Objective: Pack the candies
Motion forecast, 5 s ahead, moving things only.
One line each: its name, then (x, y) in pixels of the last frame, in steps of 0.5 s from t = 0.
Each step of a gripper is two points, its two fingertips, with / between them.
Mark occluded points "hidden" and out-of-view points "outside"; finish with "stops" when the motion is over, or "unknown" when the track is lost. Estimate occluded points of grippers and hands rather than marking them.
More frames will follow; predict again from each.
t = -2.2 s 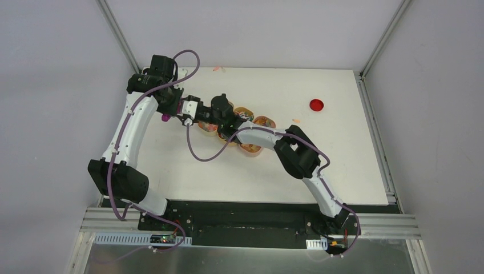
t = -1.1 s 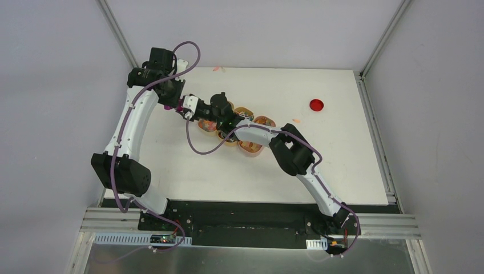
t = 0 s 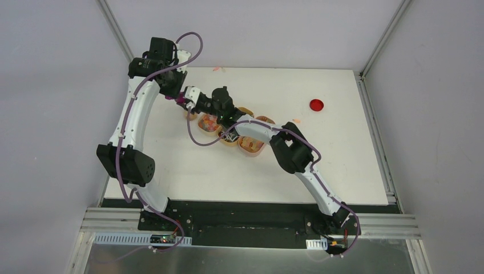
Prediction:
purple scoop: (176, 98) (178, 96) (183, 91) (224, 106) (245, 119) (248, 127) (243, 129) (243, 129) (244, 134) (244, 136) (247, 139)
robot's left gripper: (174, 94)/(178, 95) (173, 93)/(178, 94) (171, 87)/(176, 89) (209, 106)/(212, 110) (238, 120)/(241, 123) (241, 127)/(243, 131) (237, 126)/(240, 130) (233, 125)/(237, 128) (238, 128)/(241, 131) (239, 128)/(242, 132) (243, 131)/(246, 135)
robot's right gripper: (177, 103)/(180, 94) (184, 111)/(190, 95) (209, 112)/(221, 90) (242, 126)/(256, 102) (246, 136)/(250, 121) (243, 130)/(244, 127) (240, 130)/(241, 126) (245, 143)/(259, 119) (279, 129)/(304, 117) (287, 130)/(313, 120) (287, 131)/(312, 121)

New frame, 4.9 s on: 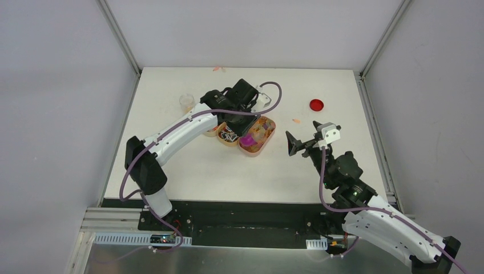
robot's left gripper: (243, 131)/(246, 135) (242, 135)/(245, 138) (241, 137)/(244, 140) (241, 138)/(243, 142) (241, 138)/(243, 141) (240, 139)/(242, 143) stops

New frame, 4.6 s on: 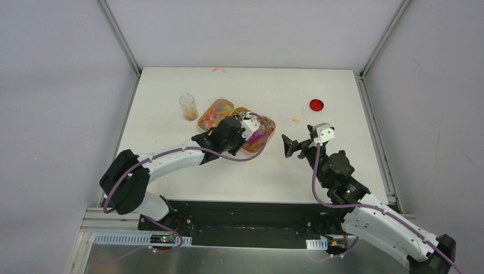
purple scoop: (253, 137) (250, 138) (246, 136) (245, 122) (235, 109) (221, 100) (209, 96) (203, 98) (192, 101) (184, 103) (182, 104)
robot's left gripper: (238, 140)/(241, 143) (235, 140)/(238, 143) (234, 137)/(237, 141) (229, 131)/(232, 134) (218, 123)/(222, 126) (204, 116)/(208, 119) (193, 113)/(198, 115) (189, 117)/(194, 119) (179, 119)/(184, 121) (171, 121)/(176, 123) (170, 119)/(175, 121)

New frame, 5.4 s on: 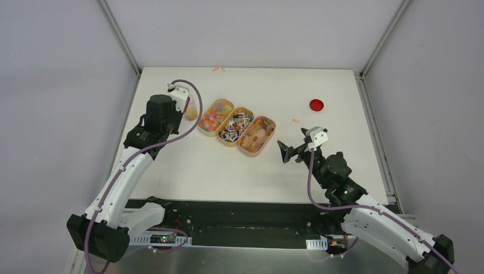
robot's left gripper: (170, 117)/(175, 119) (170, 119)/(174, 120) (168, 116)/(173, 118) (168, 115)/(173, 117) (169, 109)/(174, 112) (170, 110)/(174, 112) (171, 107)/(175, 110) (172, 106)/(176, 108) (173, 99)/(178, 101) stops

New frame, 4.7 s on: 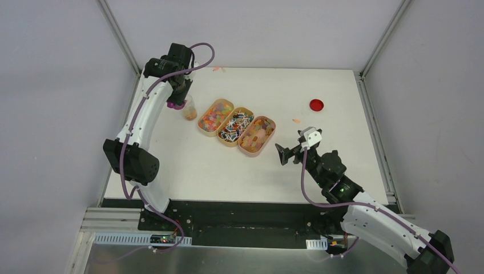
purple scoop: (176, 104) (179, 106) (179, 104) (196, 98) (230, 105) (253, 128) (257, 135) (252, 135) stops
robot's left gripper: (172, 102)/(176, 104) (175, 102)/(179, 105) (176, 101)/(180, 103) (179, 97)/(184, 99) (217, 120)/(220, 124) (233, 130)/(235, 135) (240, 135)/(242, 139) (239, 132)/(241, 136) (239, 131)/(242, 134) (240, 132)/(243, 135) (244, 132)/(247, 135)
robot's right gripper: (276, 143)/(297, 131) (276, 143)/(297, 131) (276, 143)/(297, 131) (276, 143)/(297, 130) (272, 144)/(291, 128) (254, 148)/(264, 128) (239, 139)/(242, 129) (238, 138)/(243, 127) (262, 149)/(281, 129) (276, 142)/(299, 127) (279, 142)/(302, 129)

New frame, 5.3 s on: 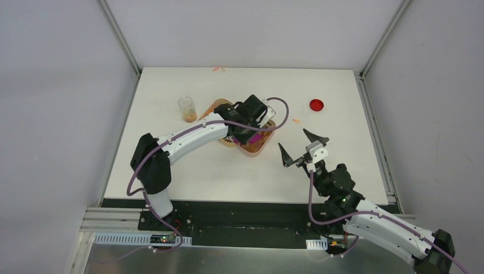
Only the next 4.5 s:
purple scoop: (250, 139) (250, 141) (251, 142) (252, 142) (253, 142) (253, 141) (252, 137) (247, 129) (239, 119) (220, 106)
robot's left gripper: (243, 136)/(246, 140) (241, 142)/(244, 145) (242, 143)/(245, 146) (242, 143)/(245, 146) (240, 144)/(243, 147) (238, 145)/(240, 148) (234, 143)/(238, 146) (232, 137)/(236, 141) (219, 131)/(223, 133) (201, 121)/(205, 123)

